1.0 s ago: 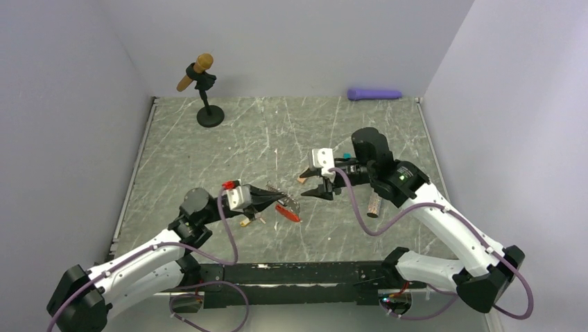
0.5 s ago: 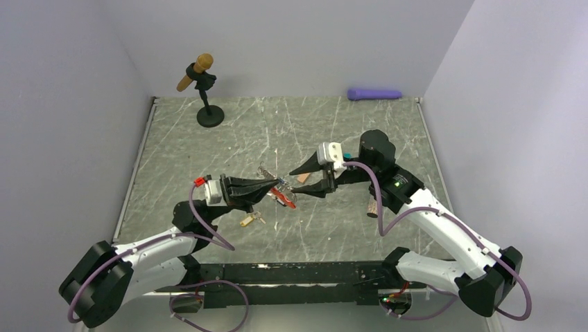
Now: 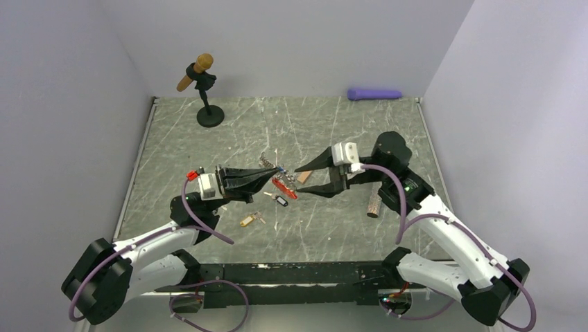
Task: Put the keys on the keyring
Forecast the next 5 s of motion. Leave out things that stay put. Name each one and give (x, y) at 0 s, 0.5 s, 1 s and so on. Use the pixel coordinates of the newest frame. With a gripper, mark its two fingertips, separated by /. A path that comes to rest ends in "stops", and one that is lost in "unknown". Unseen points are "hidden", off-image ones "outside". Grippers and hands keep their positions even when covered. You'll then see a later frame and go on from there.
metal keyring holder with red handle: (280, 180) (278, 193) (279, 195) (282, 201) (283, 201) (286, 200) (278, 205) (281, 194) (279, 200) (281, 202) (284, 203)
robot's left gripper: (277, 169)/(277, 169) (279, 184)/(279, 184) (278, 190)/(278, 190) (280, 189)/(280, 189) (281, 191)/(281, 191) (281, 191)/(281, 191) (281, 189)/(281, 189) (280, 190)/(280, 190) (281, 193)/(281, 193) (283, 195)/(283, 195) (285, 197)/(285, 197)
robot's right gripper: (296, 189)/(295, 171) (298, 182)/(296, 167) (292, 185)/(291, 177) (289, 189)/(288, 182) (287, 189)/(287, 185) (286, 189)/(286, 189) (282, 188)/(282, 188) (287, 193)/(286, 183) (289, 195)/(288, 188) stops

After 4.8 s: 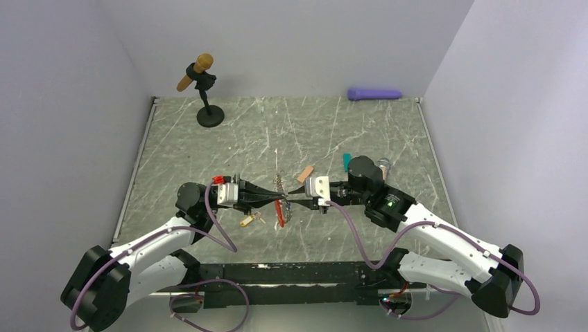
metal keyring holder with red handle: (282, 203) (286, 204) (288, 206) (295, 191) (302, 176) (283, 150) (255, 157) (254, 155) stops
robot's left gripper: (284, 196)/(284, 196) (286, 197)/(286, 197) (278, 186)/(279, 198) (253, 169)/(267, 190) (236, 162)/(257, 177) (210, 166)/(236, 181) (204, 171)/(230, 186) (205, 172)/(232, 187) (217, 174)/(242, 186) (216, 154)/(238, 158) (192, 157)/(219, 162)
robot's right gripper: (288, 200)/(288, 194) (287, 196)/(287, 195) (290, 195)/(290, 195) (300, 179)/(300, 179) (309, 163)/(309, 163) (289, 139)/(289, 139) (263, 154)/(263, 154) (257, 156)/(257, 152) (272, 144)/(277, 128) (321, 146)/(331, 129) (363, 137)/(386, 130)

